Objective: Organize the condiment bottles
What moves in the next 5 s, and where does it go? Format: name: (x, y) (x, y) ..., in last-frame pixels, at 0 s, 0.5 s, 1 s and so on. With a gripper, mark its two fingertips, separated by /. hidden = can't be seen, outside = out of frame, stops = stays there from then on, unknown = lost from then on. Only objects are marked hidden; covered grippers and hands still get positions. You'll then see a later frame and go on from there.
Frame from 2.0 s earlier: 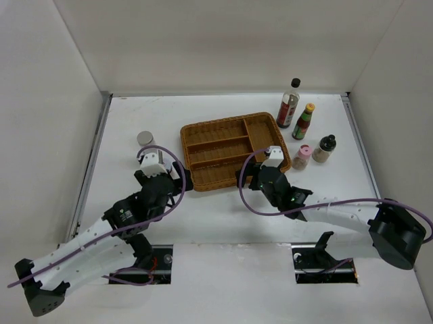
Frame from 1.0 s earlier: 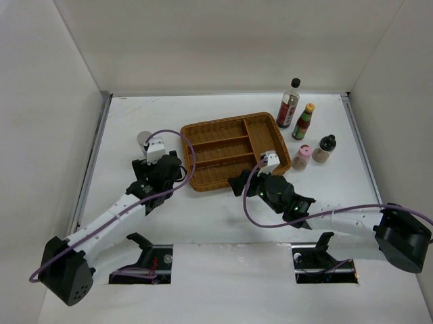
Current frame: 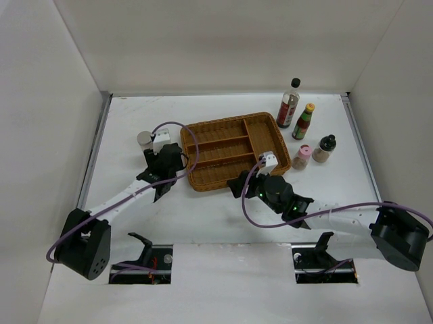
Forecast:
pink-capped spice jar: (302, 157) (302, 157) (302, 157) (302, 157) (302, 157) (302, 157) (302, 157) (269, 121) (220, 112) hidden (212, 130)
robot's left gripper: (158, 162)/(173, 159) (167, 126)/(183, 123) (185, 119)/(200, 118) (188, 125)/(202, 124) (182, 123)/(206, 119) (176, 150)/(200, 146) (175, 166)/(197, 162) (169, 170)/(189, 165) stops
robot's right gripper: (227, 181)/(243, 177) (229, 179)/(245, 175) (233, 177)/(249, 174) (235, 174)/(252, 171) (275, 151)/(279, 152) (297, 150)/(318, 159) (301, 147)/(311, 152) (268, 103)/(281, 106) (209, 116)/(221, 114) (207, 127)/(219, 126) (211, 122)/(230, 122)

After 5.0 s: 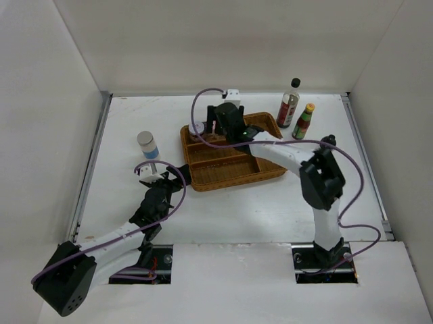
black-capped spice jar: (324, 148) hidden (324, 148) hidden hidden hidden hidden (228, 126) stops
robot's right gripper: (211, 122)/(230, 122) (315, 120)/(335, 133) (320, 142)/(339, 153) (315, 146)/(330, 153) (259, 112)/(276, 115) (220, 121)/(236, 120) (219, 126)/(237, 125) (249, 112)/(270, 115) (303, 111)/(323, 119) (303, 110)/(317, 113) (308, 114)/(318, 116)

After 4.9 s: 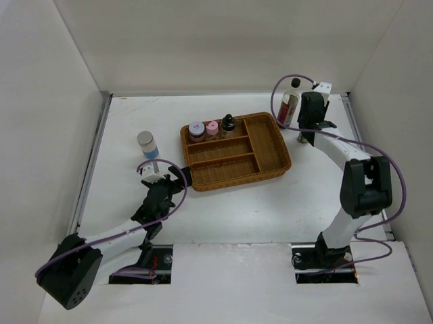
yellow-capped sauce bottle: (306, 125) (269, 124) (243, 131) (241, 137) stops
white shaker with blue label: (147, 145) (147, 145) (147, 145) (147, 145) (147, 145) (147, 145) hidden hidden hidden (194, 144) (199, 146)
robot's left gripper: (169, 174)/(188, 167) (169, 174)/(188, 167) (169, 174)/(188, 167) (168, 173)/(188, 166) (162, 170)/(182, 162) (146, 149)/(170, 138) (136, 147)/(159, 136) (134, 142)/(155, 133) (140, 137)/(154, 132) (181, 133)/(196, 131) (191, 140)/(205, 139)
robot's right gripper: (308, 114)/(317, 116) (269, 109)/(279, 109) (239, 118)/(249, 117) (237, 127)/(246, 126) (232, 124)/(254, 123) (272, 144)/(275, 144) (256, 162)/(274, 163) (253, 162)/(271, 162) stops

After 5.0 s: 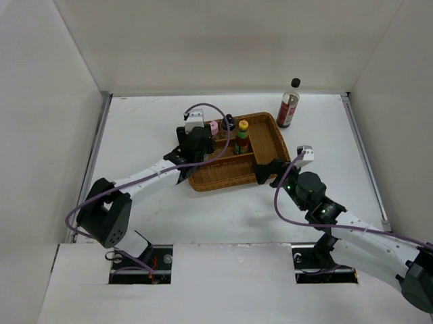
tall clear bottle with red label: (288, 105) (288, 105) (288, 105) (288, 105) (288, 105) (290, 105) (280, 91) (265, 103) (259, 112) stops
robot's left gripper: (191, 140)/(205, 139) (188, 143)/(212, 141) (161, 153)/(184, 145) (158, 171)/(178, 162) stops
robot's right gripper: (253, 165)/(270, 164) (259, 163)/(270, 163) (278, 114)/(289, 118) (290, 85)/(313, 92) (286, 83)/(304, 85) (293, 85)/(301, 85) (285, 67)/(294, 67) (260, 79)/(268, 79) (257, 93)/(265, 92) (257, 92)/(265, 92) (251, 90)/(274, 90)

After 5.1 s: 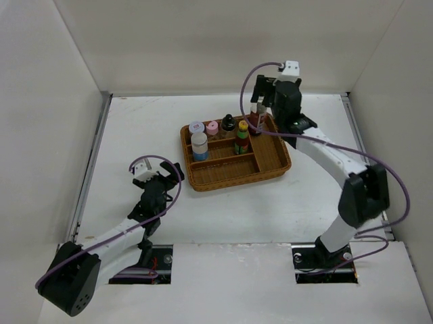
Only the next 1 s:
robot's left gripper: (157, 173)/(177, 163) (148, 175)/(167, 163) (149, 180)/(169, 168)
robot's right gripper: (256, 86)/(280, 88) (302, 148)/(319, 162) (303, 158)/(315, 174)

